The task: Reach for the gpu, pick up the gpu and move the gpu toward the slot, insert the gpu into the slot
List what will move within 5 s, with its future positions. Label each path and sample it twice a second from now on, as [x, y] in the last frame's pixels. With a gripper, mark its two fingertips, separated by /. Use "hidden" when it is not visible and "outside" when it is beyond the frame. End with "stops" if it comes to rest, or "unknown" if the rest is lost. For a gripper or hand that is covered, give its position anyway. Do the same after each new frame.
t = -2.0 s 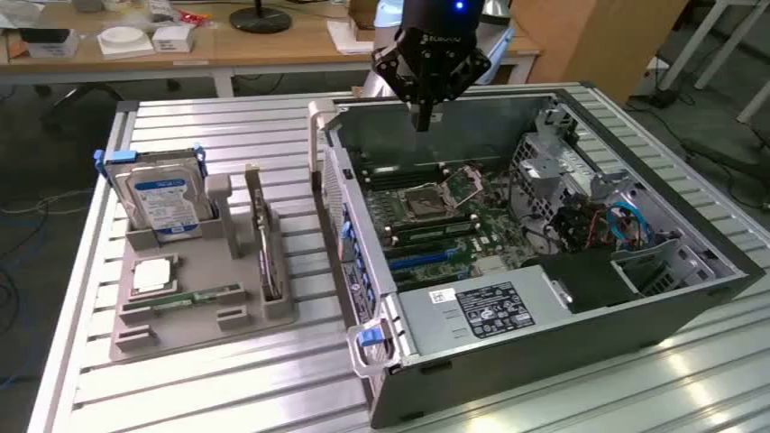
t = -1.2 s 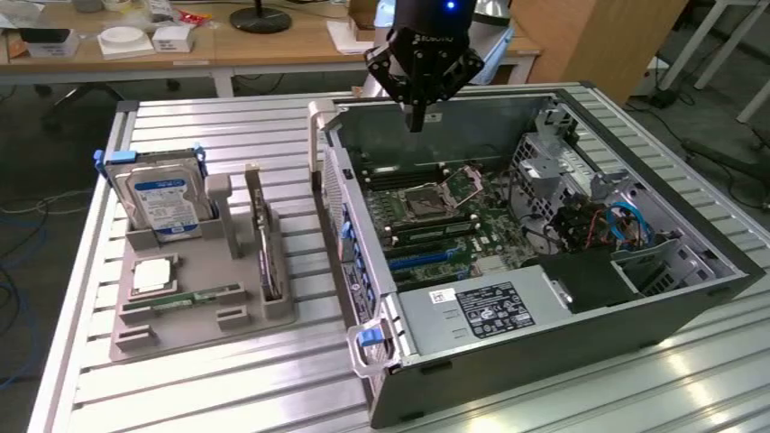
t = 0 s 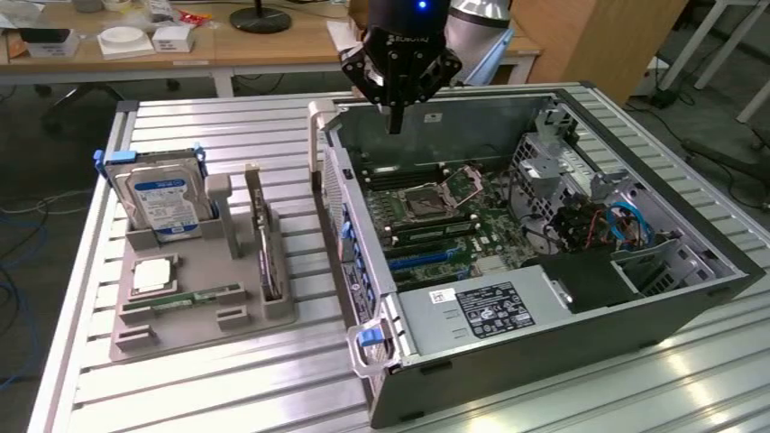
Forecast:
gripper: [392, 130]/[392, 130] [387, 131]/[386, 131] [381, 131]/[381, 131] [377, 132]/[376, 132] [372, 132]/[372, 132] [367, 133]/[367, 133] [359, 133]/[359, 133] [349, 134]/[348, 134] [336, 136]/[336, 136] [322, 137]/[322, 137] [308, 138]/[308, 138]

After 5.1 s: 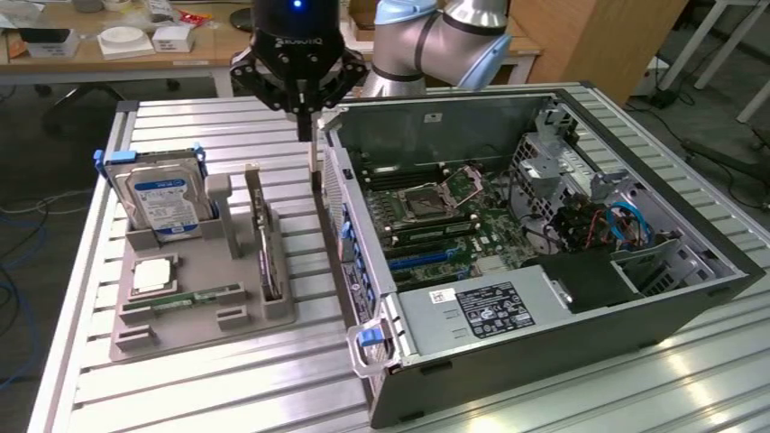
gripper: [305, 139]/[305, 139] [291, 140]/[291, 140] [276, 142]/[276, 142] [263, 143]/[263, 143] [250, 144]/[249, 145] [245, 145]/[245, 145] [245, 145]/[245, 145] [245, 145]/[245, 145] [254, 145]/[235, 146] [263, 143]/[226, 145] [270, 141]/[217, 144]

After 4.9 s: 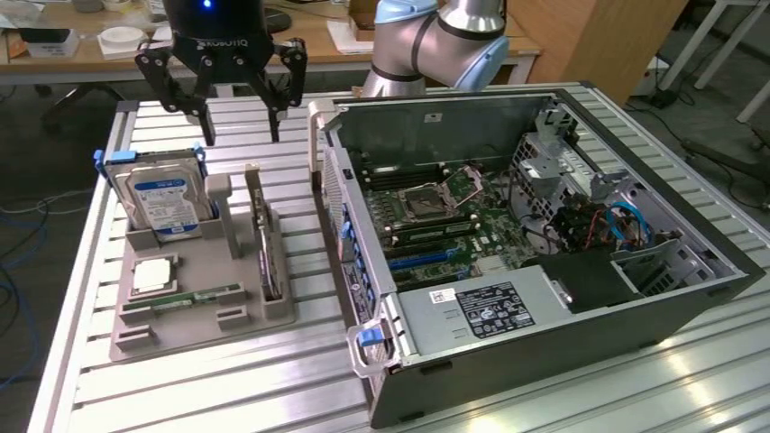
gripper: [270, 141]/[218, 144] [272, 140]/[213, 145] [274, 143]/[216, 149] [275, 149]/[218, 155] [276, 155]/[220, 161] [277, 159]/[221, 165] [278, 162]/[222, 169] [278, 167]/[222, 173] [279, 170]/[223, 176] [279, 173]/[224, 180] [279, 177]/[224, 184]

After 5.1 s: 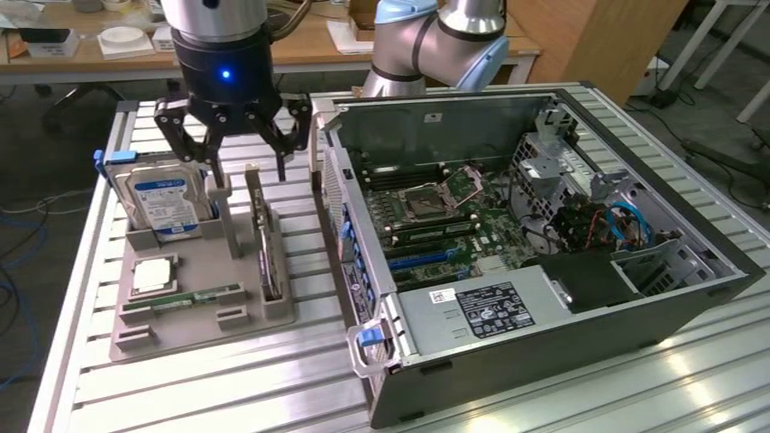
gripper: [279, 178]/[224, 185] [280, 183]/[225, 189] [281, 187]/[226, 194] [281, 191]/[227, 198] [282, 197]/[228, 204] [283, 202]/[229, 209] [283, 206]/[230, 213] [284, 211]/[231, 218] [285, 217]/[232, 224] [285, 222]/[233, 229] [286, 227]/[234, 234]

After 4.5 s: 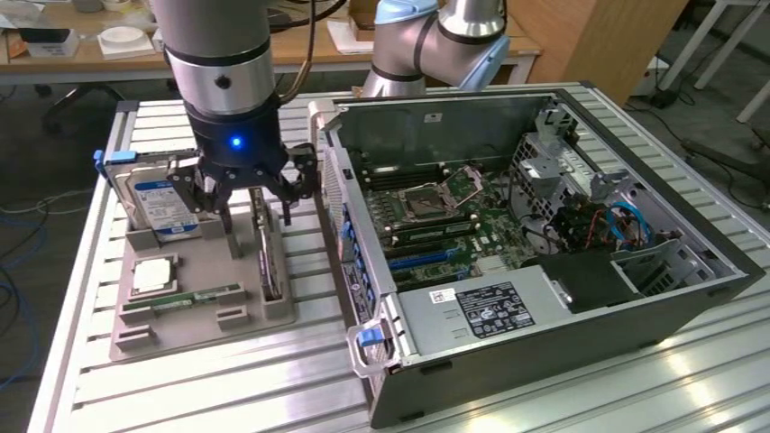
gripper: [285, 222]/[233, 229] [286, 227]/[234, 234] [286, 230]/[235, 237] [286, 231]/[236, 239] [286, 230]/[237, 237] [286, 232]/[237, 239] [286, 236]/[238, 243] [287, 241]/[239, 248] [287, 244]/[239, 251] stops

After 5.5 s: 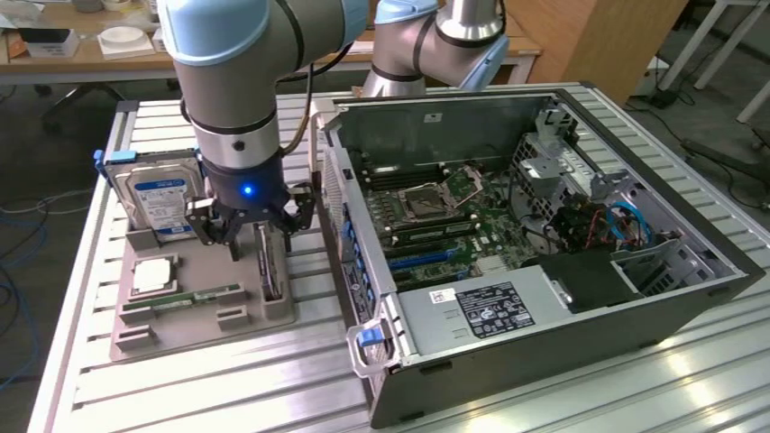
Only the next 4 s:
gripper: [286, 247]/[240, 256] [286, 247]/[240, 256] [281, 250]/[246, 256] [278, 251]/[251, 256] [277, 251]/[252, 256] [273, 253]/[257, 255] stops

